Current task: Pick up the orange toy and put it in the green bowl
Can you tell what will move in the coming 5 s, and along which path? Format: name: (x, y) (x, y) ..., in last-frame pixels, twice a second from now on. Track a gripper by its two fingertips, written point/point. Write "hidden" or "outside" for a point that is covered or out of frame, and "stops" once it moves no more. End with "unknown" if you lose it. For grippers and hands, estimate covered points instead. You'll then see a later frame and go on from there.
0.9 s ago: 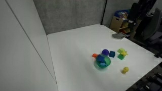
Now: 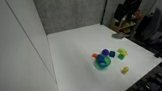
orange toy: (96, 56) (96, 56) (96, 56) (96, 56) (96, 56) (96, 56) (96, 56) (96, 56) (95, 55) (94, 50) (95, 45)
gripper: (128, 21)/(118, 26) (113, 27)/(103, 30) (106, 35)/(97, 37) (102, 42)/(95, 45) (101, 49)/(94, 51) (101, 52)/(94, 54) (100, 53)/(94, 55) (101, 55)/(95, 57) (100, 56)/(95, 58) (95, 51)/(92, 51) (95, 43)/(92, 44)

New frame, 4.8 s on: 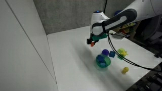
orange toy: (93, 44) (99, 47) (106, 50) (108, 54) (109, 57) (108, 58) (107, 58) stops
gripper: (94, 45)/(91, 46) (100, 43)/(96, 44) (108, 49)/(105, 50) (111, 54)/(108, 56) (110, 58)/(107, 59) (110, 58)/(107, 60) (111, 53)/(104, 57) (112, 47)/(105, 50) (114, 37)/(106, 39) (120, 27)/(111, 28) (130, 18)/(120, 19)

